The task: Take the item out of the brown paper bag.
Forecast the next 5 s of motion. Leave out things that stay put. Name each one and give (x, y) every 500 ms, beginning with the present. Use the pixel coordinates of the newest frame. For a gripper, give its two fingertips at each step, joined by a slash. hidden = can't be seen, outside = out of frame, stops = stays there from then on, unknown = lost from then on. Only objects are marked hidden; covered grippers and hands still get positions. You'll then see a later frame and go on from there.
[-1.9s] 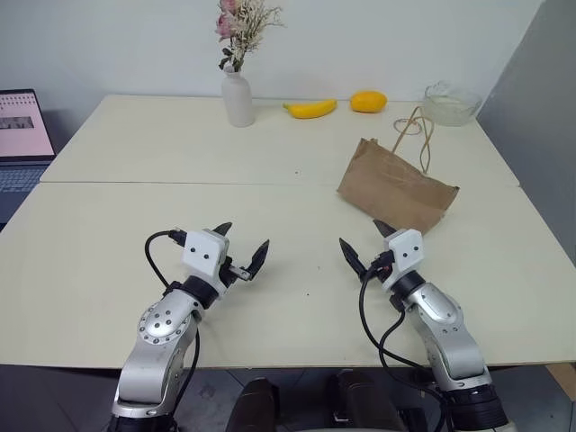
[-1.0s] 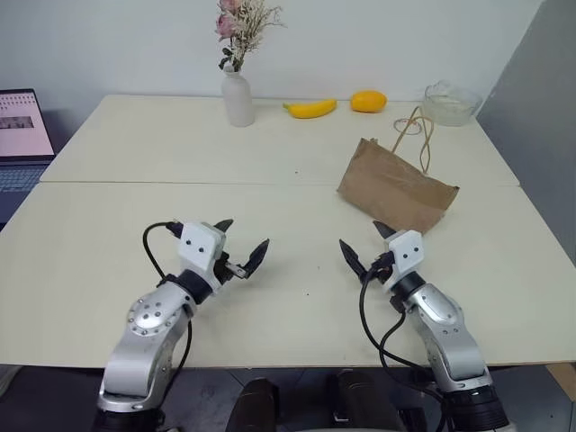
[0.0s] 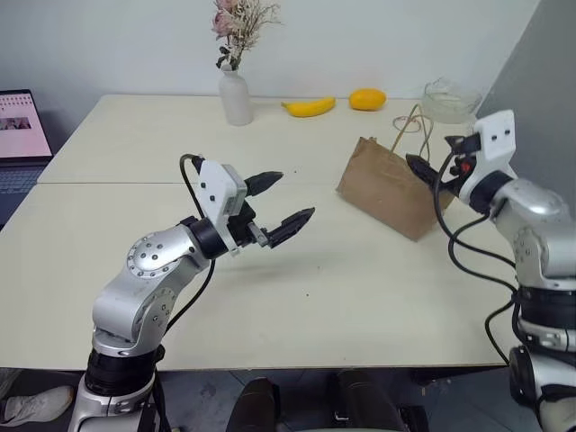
brown paper bag: (397, 186) (397, 186) (390, 186) (352, 187) (315, 188) (297, 198) (295, 206) (295, 207) (295, 207) (295, 205) (296, 200)
left gripper: (284, 174)/(315, 208) (286, 177)/(317, 214) (285, 184)/(316, 222) (270, 211)/(301, 246) (255, 238)/(287, 270) (252, 247)/(284, 279) (258, 244)/(290, 277) (259, 244)/(291, 278) (255, 245)/(284, 279) (250, 246)/(279, 281) (248, 246)/(278, 281)
right gripper: (406, 155)/(445, 138) (399, 134)/(427, 124) (388, 119)/(398, 117) (341, 123)/(347, 120) (294, 126)/(297, 123) (271, 141)/(272, 138) (285, 162)/(282, 135) (309, 183)/(311, 141) (305, 251)/(315, 220) (293, 268)/(308, 242) (291, 258)/(305, 233)

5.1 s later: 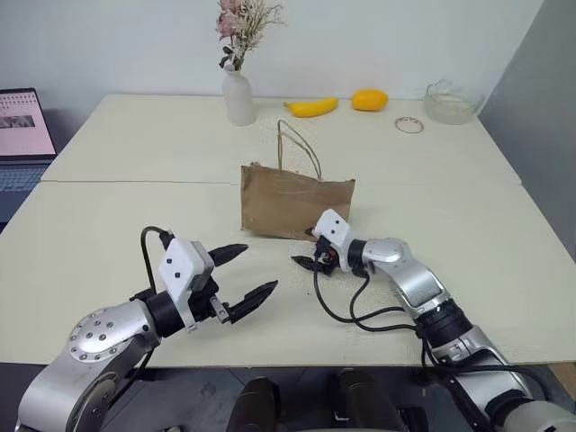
brown paper bag: (296, 199) (292, 203) (290, 203) (291, 200) (292, 192) (293, 194) (299, 194) (298, 197) (298, 226) (298, 259) (303, 257)
left gripper: (248, 246)/(278, 281) (248, 243)/(279, 277) (247, 239)/(277, 274) (244, 236)/(275, 270) (242, 237)/(273, 270) (240, 232)/(271, 266) (229, 149)/(236, 154) (270, 150)/(273, 154) (267, 192)/(269, 205) (258, 234)/(259, 258) (275, 273)/(267, 320)
right gripper: (291, 257)/(305, 231) (302, 252)/(317, 229) (284, 262)/(299, 235) (268, 251)/(286, 227) (263, 241)/(282, 219) (276, 246)/(292, 219) (346, 230)/(367, 200) (356, 229)/(383, 202) (364, 243)/(387, 213) (370, 254)/(390, 220) (362, 298)/(373, 260)

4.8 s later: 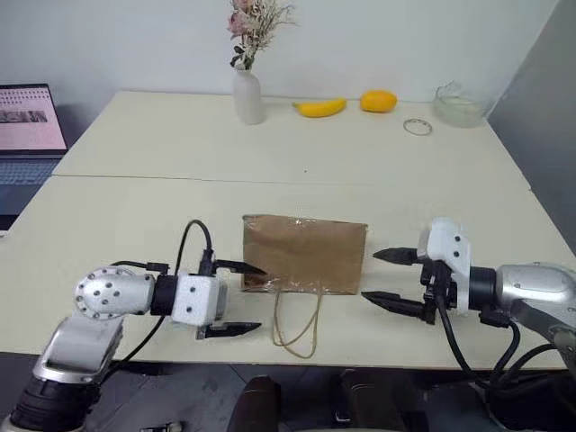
brown paper bag: (303, 257) (302, 257) (302, 257) (302, 257) (302, 257) (302, 251) (301, 241) (300, 230) (302, 225) (305, 222) (308, 220)
left gripper: (267, 274)/(262, 324) (285, 272)/(274, 315) (294, 284)/(280, 329) (296, 288)/(282, 333) (308, 298)/(298, 330) (317, 269)/(316, 278) (316, 239)/(317, 244) (313, 212)/(314, 217) (312, 197)/(313, 202) (310, 184)/(311, 189) (308, 171)/(310, 175)
right gripper: (361, 293)/(373, 256) (364, 306)/(373, 266) (367, 315)/(377, 275) (369, 320)/(378, 280) (367, 325)/(374, 283) (350, 339)/(354, 294) (342, 337)/(343, 290) (337, 330)/(334, 281) (329, 320)/(324, 276) (323, 311)/(318, 284) (316, 303)/(313, 292)

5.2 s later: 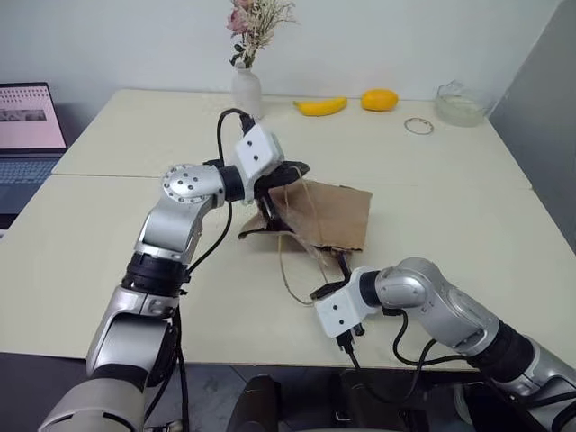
brown paper bag: (310, 219) (302, 219) (304, 205) (301, 214) (303, 221) (304, 222) (307, 226) (308, 228) (307, 224) (307, 228) (305, 223)
red ketchup bottle: hidden (304, 222) (304, 213) (301, 220) (301, 223) (302, 224) (303, 224) (301, 225) (299, 229) (293, 226) (319, 191)
left gripper: (308, 166)/(310, 170) (300, 112)/(301, 116) (311, 126)/(313, 131) (317, 122)/(319, 127) (319, 118)/(321, 122) (322, 118)/(323, 122) (323, 117)/(324, 121) (320, 121)/(322, 125) (316, 120)/(318, 124) (313, 121)/(315, 126) (311, 121)/(313, 126)
right gripper: (313, 300)/(311, 295) (316, 306)/(313, 301) (314, 298)/(311, 260) (355, 272)/(358, 234) (293, 261)/(298, 221) (284, 251)/(287, 213) (290, 243)/(291, 208) (290, 242)/(291, 211) (292, 245)/(292, 214) (295, 247)/(298, 211) (315, 221)/(329, 167)

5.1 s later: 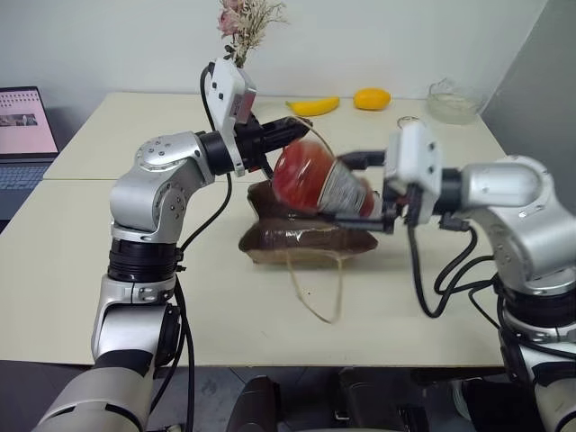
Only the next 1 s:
red ketchup bottle: (324, 184) (370, 183) (415, 217)
right gripper: (320, 216)/(335, 158) (365, 212)/(382, 163) (408, 237)/(418, 198)

